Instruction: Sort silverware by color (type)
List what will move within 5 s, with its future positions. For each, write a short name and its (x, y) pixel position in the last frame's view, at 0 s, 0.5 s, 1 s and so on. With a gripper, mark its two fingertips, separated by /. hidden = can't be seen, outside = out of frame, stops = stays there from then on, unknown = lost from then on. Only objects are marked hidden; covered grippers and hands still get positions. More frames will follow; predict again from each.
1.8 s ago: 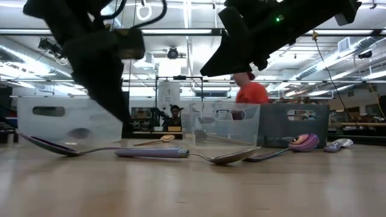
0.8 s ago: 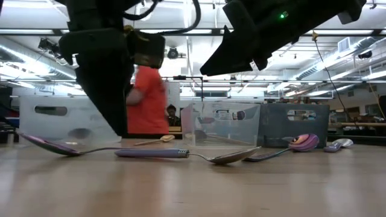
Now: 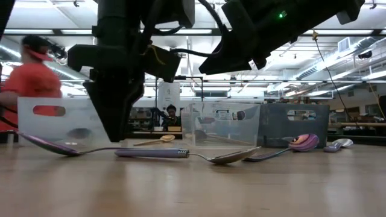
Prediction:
iridescent metal spoon: (90, 149) (90, 149) (98, 147) (94, 144) (92, 116) (99, 87) (109, 59) (95, 68) (84, 88) (74, 104) (71, 108)
robot's left gripper: (120, 139)/(115, 141) (108, 148)/(101, 150) (105, 152)/(102, 153) (100, 150)/(100, 150) (93, 118)/(93, 118) (96, 89)/(95, 89) (111, 59)/(111, 59) (102, 62)/(102, 62) (91, 87)/(91, 87) (76, 110)/(76, 110) (73, 112)/(74, 112)
robot's right gripper: (201, 70)/(206, 72) (201, 70)/(206, 72) (201, 70)/(206, 72) (201, 69)/(206, 72) (206, 63)/(211, 65) (209, 60)/(214, 61) stops

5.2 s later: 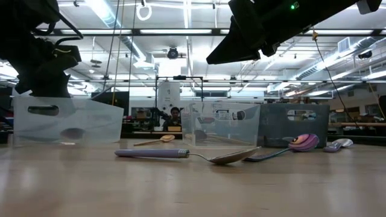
iridescent metal spoon: (70, 109) (68, 131) stops
iridescent metal spoon: (287, 149) (287, 149) (287, 149) (287, 149) (287, 149) (288, 149) (297, 150) (322, 148) (311, 128) (278, 94) (210, 37)
robot's left gripper: (73, 113)/(74, 112) (69, 113)/(74, 112) (97, 78)/(98, 75) (105, 70)/(106, 65) (126, 67)/(126, 61) (130, 81)/(130, 77) (130, 80)/(129, 77) (128, 82)/(125, 78) (129, 80)/(127, 76) (132, 76)/(133, 70) (166, 17)/(167, 1)
robot's right gripper: (209, 61)/(214, 62) (209, 61)/(214, 62) (206, 63)/(210, 64) (205, 74)/(208, 77) (222, 101)/(224, 103) (267, 138)/(262, 138) (299, 153)/(287, 150) (325, 156)/(324, 156) (319, 147)/(319, 147) (250, 85)/(251, 85) (201, 26)/(202, 27)

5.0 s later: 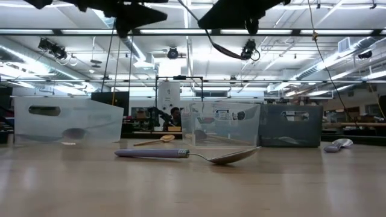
iridescent metal spoon: (210, 37) (210, 34) (215, 34) (211, 39) (191, 47) (144, 47) (105, 46) (78, 56) (73, 68) (72, 77) (63, 99)
robot's left gripper: (166, 17)/(167, 1) (186, 11)/outside (202, 7)/outside (206, 4)/(206, 4) (199, 21)/(200, 21) (156, 21)/(156, 21) (123, 26)/(124, 25) (99, 44)/(99, 43) (99, 57)/(99, 56) (99, 65)/(99, 65) (89, 91)/(89, 91)
robot's right gripper: (201, 26)/(202, 27) (203, 22)/(203, 22) (209, 24)/(210, 24) (208, 23)/(209, 24) (204, 21)/(207, 25) (209, 35)/(212, 39) (214, 50)/(217, 54) stops

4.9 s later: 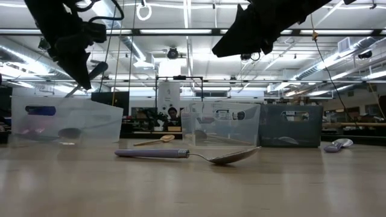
iridescent metal spoon: (64, 99) (60, 102) (62, 134) stops
robot's left gripper: (90, 88)/(90, 88) (88, 92)/(88, 92) (85, 94)/(88, 94) (93, 91)/(96, 90) (128, 61)/(127, 57) (141, 66)/(139, 62) (136, 68)/(134, 65) (123, 59)/(121, 54) (118, 61)/(117, 57) stops
robot's right gripper: (214, 52)/(217, 55) (213, 49)/(216, 53) (213, 49)/(216, 53) (213, 49)/(216, 53) (213, 50)/(216, 54) (211, 45)/(213, 52) (205, 36)/(207, 45) (159, 40)/(163, 50) (156, 106)/(162, 111) (165, 147)/(170, 143) (179, 161)/(182, 156)

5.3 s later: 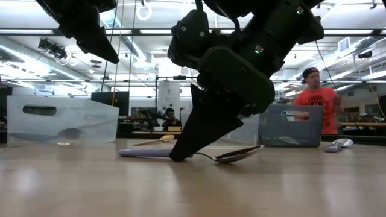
lavender-handled spoon: (191, 154) (200, 153) (209, 114) (225, 76) (251, 69) (269, 86) (278, 107) (283, 127) (286, 139) stops
robot's right gripper: (183, 164)/(185, 160) (194, 156)/(194, 155) (202, 116)/(203, 116) (217, 74)/(218, 74) (248, 71)/(249, 70) (266, 82)/(268, 80) (271, 106)/(273, 104) (270, 119)/(275, 117) (278, 94)/(278, 95) (318, 95)/(309, 98) (347, 131)/(338, 129)

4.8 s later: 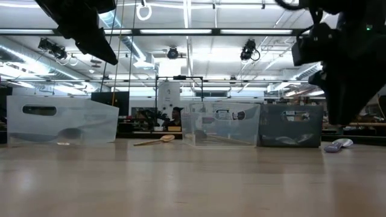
lavender-handled spoon: (338, 145) (338, 145) (338, 145) (338, 145) (338, 145) (338, 145) (335, 146) (322, 142) (310, 137) (300, 133) (291, 129)
robot's left gripper: (116, 63)/(115, 59) (118, 61)/(117, 56) (119, 61)/(117, 56) (119, 61)/(117, 56) (119, 61)/(117, 56) (119, 60)/(118, 55) (120, 60)/(118, 55) (120, 59)/(119, 54) (122, 58)/(121, 53) (130, 48)/(129, 42) (152, 80)/(151, 75)
robot's right gripper: (341, 124)/(332, 124) (355, 130)/(345, 128) (366, 129)/(354, 127) (367, 129)/(354, 127) (348, 132)/(333, 130) (343, 142)/(326, 140) (343, 150)/(325, 148) (336, 154)/(327, 153) (299, 125)/(297, 125) (280, 110)/(280, 110) (271, 109)/(271, 109)

